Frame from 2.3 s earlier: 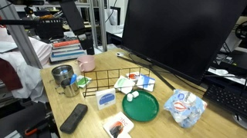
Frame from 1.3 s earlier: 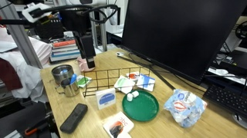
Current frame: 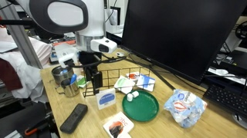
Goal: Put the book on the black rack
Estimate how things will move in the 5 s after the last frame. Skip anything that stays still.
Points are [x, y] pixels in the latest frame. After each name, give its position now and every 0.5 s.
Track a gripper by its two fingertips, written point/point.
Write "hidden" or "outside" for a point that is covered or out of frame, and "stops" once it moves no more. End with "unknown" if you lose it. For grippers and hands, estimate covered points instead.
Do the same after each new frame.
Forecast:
white book with blue circle: [106, 99] [106, 99] [106, 99] [106, 99] [106, 100] [105, 93] [102, 77] [100, 62] [96, 57] [93, 59] [91, 63]
gripper: [97, 92]/[89, 81] [102, 99]/[95, 87] [108, 102]/[101, 90] [110, 104]/[105, 92] [109, 102]/[107, 97] [108, 100]/[107, 98] [110, 87]/[109, 86] [105, 58]/[103, 58] [95, 54]/[93, 54] [96, 55]/[93, 55] [94, 60]/[91, 60]

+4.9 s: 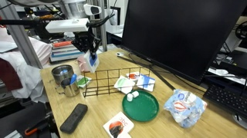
white book with blue circle: [91, 61] [91, 66] [90, 70] [90, 71] [89, 72] [87, 72] [85, 75] [84, 79] [84, 81] [85, 82] [87, 84]
gripper: [94, 58]/[92, 58] [93, 64]/[90, 65] [93, 68]/[90, 68] [93, 68]/[90, 69] [91, 70]/[89, 70] [90, 69]/[87, 69] [87, 72]/[84, 72] [87, 77]/[84, 78] [87, 79]/[85, 79] [88, 81]/[85, 81] [91, 83]/[87, 84]

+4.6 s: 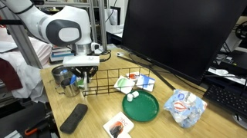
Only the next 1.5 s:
gripper: [88, 82]/[86, 82] [92, 83]/[87, 84] [101, 76]/[87, 78] [104, 62]/[88, 63]

